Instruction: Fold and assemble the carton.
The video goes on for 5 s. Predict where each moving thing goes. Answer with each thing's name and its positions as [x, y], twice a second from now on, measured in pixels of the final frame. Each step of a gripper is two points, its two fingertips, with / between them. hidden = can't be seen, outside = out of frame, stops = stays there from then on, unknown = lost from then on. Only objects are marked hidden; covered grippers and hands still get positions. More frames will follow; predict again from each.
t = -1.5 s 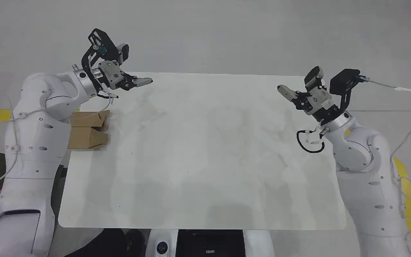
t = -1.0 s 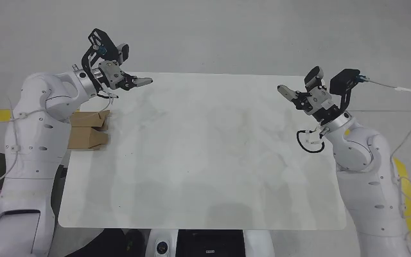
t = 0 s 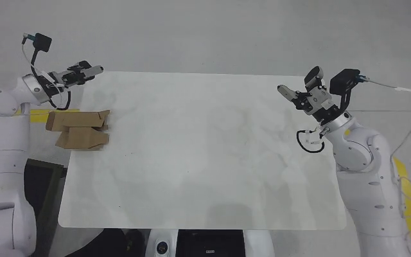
brown cardboard carton: [80, 129] [80, 129] [80, 129] [80, 129] [80, 129] [82, 121] [84, 99] [95, 83] [141, 86] [168, 106] [181, 121]
robot's left gripper: [91, 69]/[101, 69] [61, 79]/[67, 66] [33, 93]/[41, 74] [28, 119]/[40, 95] [50, 132]/[60, 109] [62, 122]/[64, 113] [52, 89]/[52, 89] [78, 58]/[78, 58] [130, 54]/[130, 54] [165, 77]/[165, 77] [182, 90]/[182, 90]
robot's right gripper: [277, 89]/[308, 69] [277, 89]/[308, 69] [277, 89]/[308, 69] [277, 89]/[308, 69] [277, 89]/[308, 69] [277, 89]/[308, 69] [277, 89]/[308, 69] [277, 89]/[308, 69] [277, 89]/[308, 69] [277, 89]/[308, 69] [271, 95]/[295, 79]

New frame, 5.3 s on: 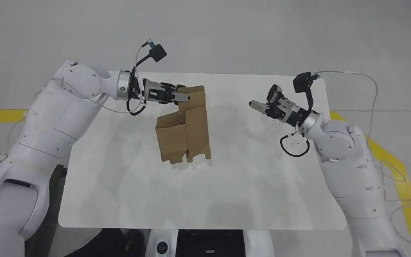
brown cardboard carton: [186, 127] [192, 133] [195, 135] [196, 131] [201, 122] [211, 97] [216, 91] [219, 89] [213, 88] [205, 104] [201, 124]
robot's left gripper: [190, 98]/[190, 98] [203, 105]/[203, 106] [204, 106]/[204, 106] [201, 103]/[201, 103] [187, 75]/[189, 83] [181, 79]/[181, 88] [188, 92]/[186, 100] [195, 100]/[195, 102] [190, 97]/[190, 97] [179, 109]/[179, 109] [178, 125]/[178, 125]
robot's right gripper: [250, 105]/[266, 90] [224, 125]/[227, 107] [209, 133]/[208, 117] [201, 125]/[201, 125] [208, 116]/[208, 116] [221, 89]/[221, 88] [226, 83]/[226, 83] [229, 83]/[229, 83] [234, 84]/[231, 83] [253, 100]/[245, 97] [252, 108]/[243, 110]

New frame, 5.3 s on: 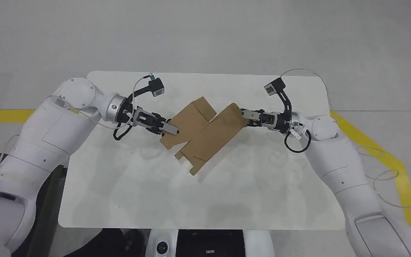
brown cardboard carton: [202, 132] [202, 132] [204, 129] [209, 116] [209, 108] [209, 106] [208, 109] [205, 107] stops
robot's left gripper: [179, 132]/[179, 132] [179, 133]/[179, 133] [180, 131]/[180, 131] [173, 116]/[170, 108] [178, 110]/[173, 94] [179, 109]/[171, 93] [179, 104]/[171, 86] [178, 103]/[176, 85] [180, 105]/[181, 90] [184, 106]/[186, 100] [185, 102]/[185, 102]
robot's right gripper: [244, 114]/[235, 117] [231, 122]/[227, 124] [228, 122]/[228, 122] [235, 111]/[235, 111] [232, 105]/[232, 105] [231, 103]/[231, 103] [227, 105]/[227, 105] stops

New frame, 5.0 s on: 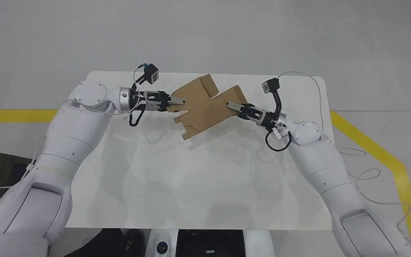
brown cardboard carton: [205, 106] [191, 106] [198, 121] [200, 126] [198, 128] [200, 130] [202, 130] [203, 130] [206, 127] [206, 123] [205, 121]
robot's left gripper: [185, 102]/[185, 102] [182, 103]/[183, 103] [189, 118]/[189, 118] [189, 124]/[189, 124] [190, 128]/[190, 128] [190, 129]/[190, 129] [191, 130]/[191, 130] [191, 130]/[191, 130] [183, 123]/[184, 125] [180, 122]/[173, 120] [184, 122]/[172, 119]
robot's right gripper: [227, 103]/[227, 104] [250, 97]/[249, 95] [230, 114]/[221, 110] [219, 116]/[216, 115] [213, 119]/[211, 118] [206, 122]/[204, 121] [202, 124]/[202, 124] [199, 125]/[199, 125] [201, 120]/[201, 120] [203, 114]/[203, 114] [199, 115]/[198, 115]

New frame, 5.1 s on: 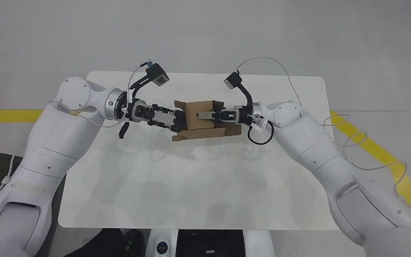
brown cardboard carton: [204, 121] [204, 119] [205, 118] [205, 116] [200, 127] [195, 137] [199, 129] [207, 110] [207, 100] [204, 97] [200, 94]
robot's left gripper: [185, 123]/[174, 121] [188, 122]/[183, 124] [188, 121]/[186, 126] [185, 113]/[178, 117] [179, 111]/[176, 113] [182, 113]/[178, 115] [180, 109]/[176, 111] [181, 108]/[179, 112] [186, 117]/[183, 122] [189, 122]/[186, 126] [189, 122]/[187, 126]
robot's right gripper: [197, 115]/[197, 115] [194, 117]/[194, 117] [193, 119]/[193, 119] [199, 111]/[199, 111] [197, 123]/[197, 123] [189, 132]/[189, 132] [191, 123]/[191, 123] [203, 104]/[203, 104] [207, 90]/[207, 90] [201, 89]/[201, 89] [199, 90]/[199, 90]

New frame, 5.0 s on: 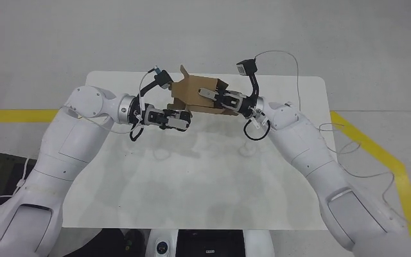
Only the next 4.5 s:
brown cardboard carton: [200, 94] [201, 93] [201, 92] [201, 91] [203, 92] [209, 101] [221, 113] [220, 117] [214, 117] [209, 119]
robot's left gripper: [189, 122]/[187, 126] [190, 121]/[188, 126] [189, 119]/[187, 123] [189, 118]/[187, 122] [187, 115]/[184, 118] [179, 109]/[178, 111] [162, 98]/[172, 105] [174, 103]/[186, 117] [180, 105]/[190, 119] [181, 104]/[192, 117]
robot's right gripper: [199, 90]/[199, 90] [199, 92]/[199, 92] [199, 92]/[199, 92] [195, 97]/[195, 97] [194, 99]/[194, 99] [209, 95]/[209, 95] [222, 110]/[221, 110] [221, 111]/[221, 111] [212, 113]/[212, 113] [205, 118]/[205, 118]

